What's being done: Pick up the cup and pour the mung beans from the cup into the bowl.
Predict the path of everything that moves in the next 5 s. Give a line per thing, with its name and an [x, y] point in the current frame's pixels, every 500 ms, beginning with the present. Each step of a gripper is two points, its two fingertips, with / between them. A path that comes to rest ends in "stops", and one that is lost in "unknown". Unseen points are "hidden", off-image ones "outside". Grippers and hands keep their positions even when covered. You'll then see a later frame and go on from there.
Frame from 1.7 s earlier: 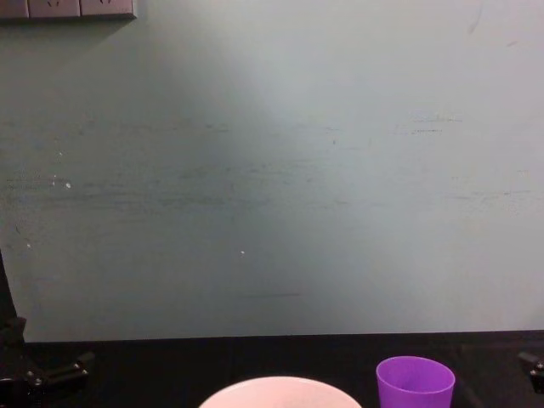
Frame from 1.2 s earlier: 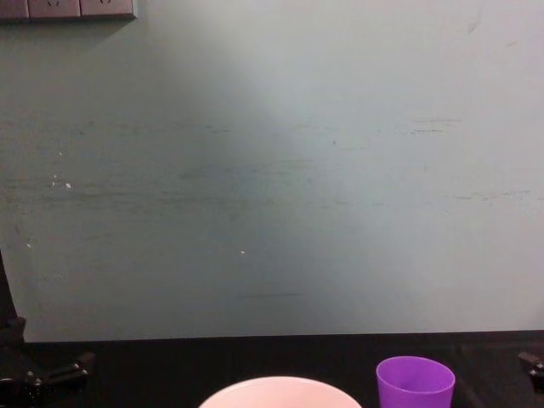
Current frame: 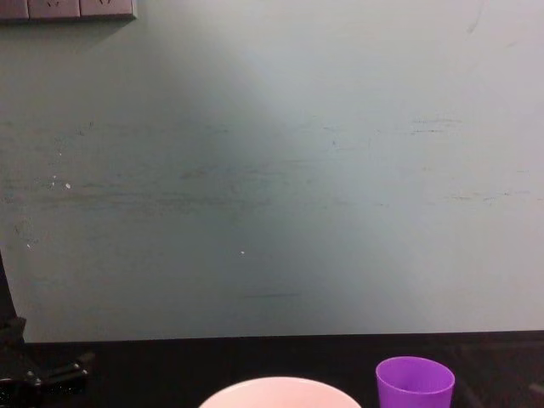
purple plastic cup: [415, 393] [415, 393] [415, 393] [415, 393] [415, 393] [415, 393] [432, 357] [450, 322] [468, 285] [487, 248] [495, 233]
right gripper: [497, 406]/[531, 389] [482, 406]/[526, 394] [431, 406]/[484, 385] [385, 406]/[443, 371] [374, 401]/[428, 371] [371, 397]/[425, 368] [389, 352]/[442, 327] [407, 307]/[460, 286] [425, 266]/[478, 249] [443, 227]/[496, 216] [449, 212]/[503, 202]

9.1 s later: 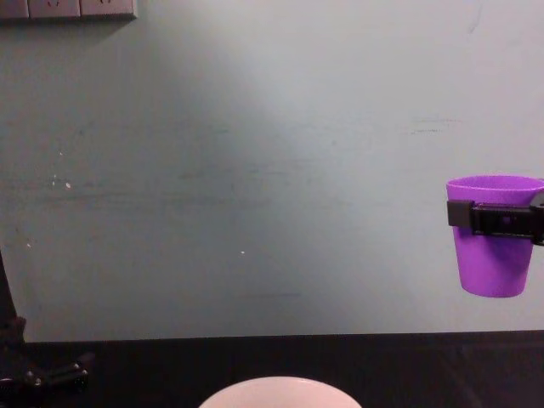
purple plastic cup: [494, 234] [494, 234] [494, 234] [494, 234] [488, 234] [455, 240] [421, 275] [399, 296] [380, 314] [364, 324] [354, 322]
right gripper: [449, 212]/[502, 203] [449, 212]/[502, 203] [449, 212]/[502, 203] [449, 212]/[502, 203] [443, 213]/[496, 203] [410, 224]/[461, 206] [375, 276]/[416, 230] [358, 317]/[389, 248] [346, 347]/[366, 265] [337, 368]/[336, 282] [337, 366]/[315, 290]

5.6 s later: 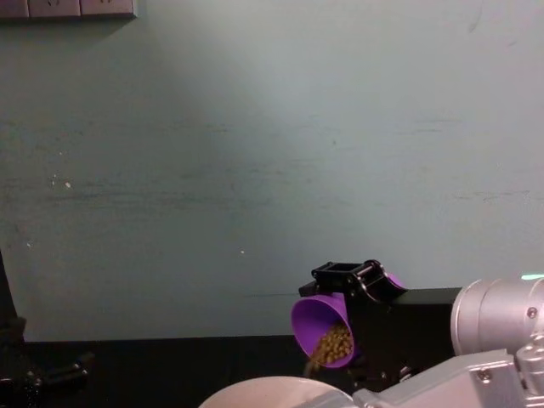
purple plastic cup: [346, 318] [347, 312] [343, 307] [344, 304] [372, 274] [410, 250] [452, 327] [453, 343] [455, 350] [460, 372] [461, 393]
mung beans: [334, 345] [326, 353] [319, 366] hidden hidden hidden hidden hidden hidden hidden hidden
right gripper: [338, 363]/[300, 292] [342, 357]/[299, 289] [343, 353]/[290, 294] [350, 350]/[290, 299] [354, 312]/[336, 245] [365, 270]/[400, 196] [406, 320]/[457, 280] [409, 331]/[461, 298] [411, 339]/[462, 306] [417, 370]/[466, 335] [419, 404]/[468, 374]

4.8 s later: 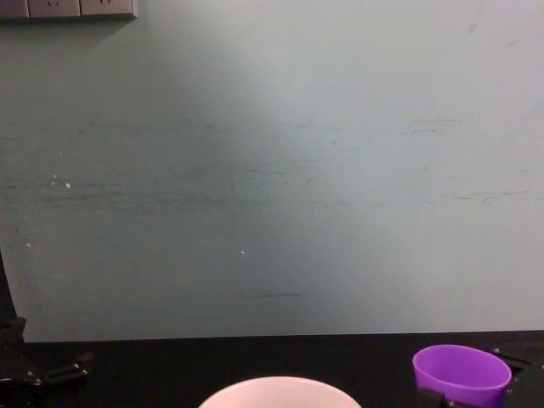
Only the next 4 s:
purple plastic cup: [461, 389] [462, 398] [463, 401] stops
right gripper: [418, 400]/[468, 363] [419, 406]/[469, 387] [417, 406]/[468, 393] [411, 401]/[464, 378] [434, 363]/[485, 336] [456, 326]/[507, 295] [511, 323]/[542, 298] [520, 322]/[542, 297] [519, 319]/[542, 294]

